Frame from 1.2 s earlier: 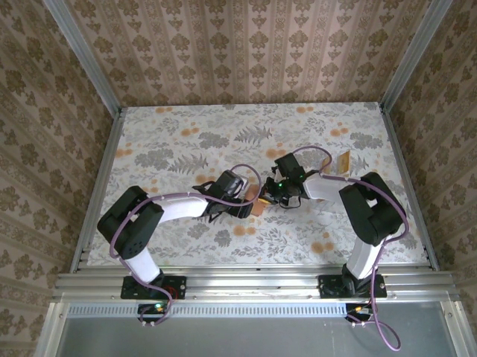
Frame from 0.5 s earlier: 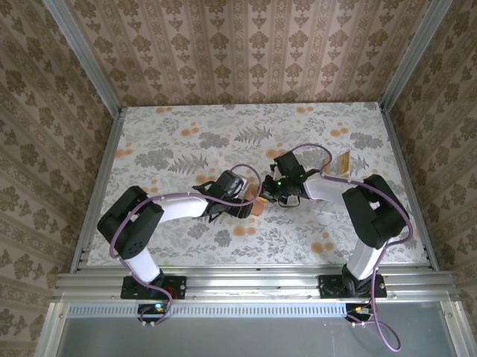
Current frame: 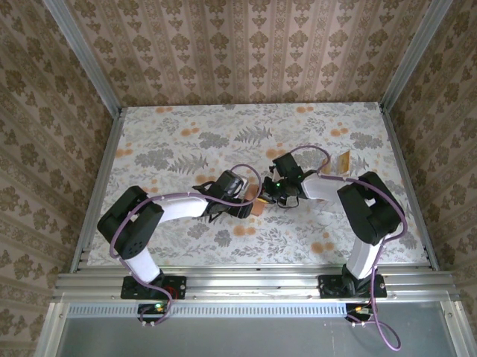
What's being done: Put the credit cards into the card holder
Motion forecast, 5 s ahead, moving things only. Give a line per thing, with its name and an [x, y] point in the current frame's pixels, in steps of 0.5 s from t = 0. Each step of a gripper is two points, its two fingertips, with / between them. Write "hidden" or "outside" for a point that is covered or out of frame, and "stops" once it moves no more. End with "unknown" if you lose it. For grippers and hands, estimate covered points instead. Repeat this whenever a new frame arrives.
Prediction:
yellow credit card: [263, 200] [263, 201] [263, 202] [263, 201] [264, 199] [262, 190] hidden hidden hidden hidden hidden
clear rack with yellow cards: [332, 182] [332, 182] [332, 182] [332, 182] [332, 182] [332, 182] [332, 182] [328, 182] [319, 181] [312, 180] [305, 178]
robot's left gripper: [229, 198]/[247, 207] [229, 198]/[247, 207] [228, 198]/[247, 207] [229, 198]/[247, 207] [229, 199]/[247, 207] [220, 189]/[243, 197] [165, 157]/[193, 155] [117, 174]/[145, 165] [134, 179]/[161, 177] [139, 169]/[166, 167] [140, 170]/[166, 169]
robot's right gripper: [257, 197]/[257, 197] [258, 197]/[258, 197] [259, 198]/[259, 198] [260, 199]/[260, 199] [258, 196]/[260, 198] [254, 156]/[271, 166] [331, 126]/[354, 142] [378, 166]/[400, 185] [357, 167]/[381, 182] [331, 163]/[357, 169] [325, 165]/[351, 168]

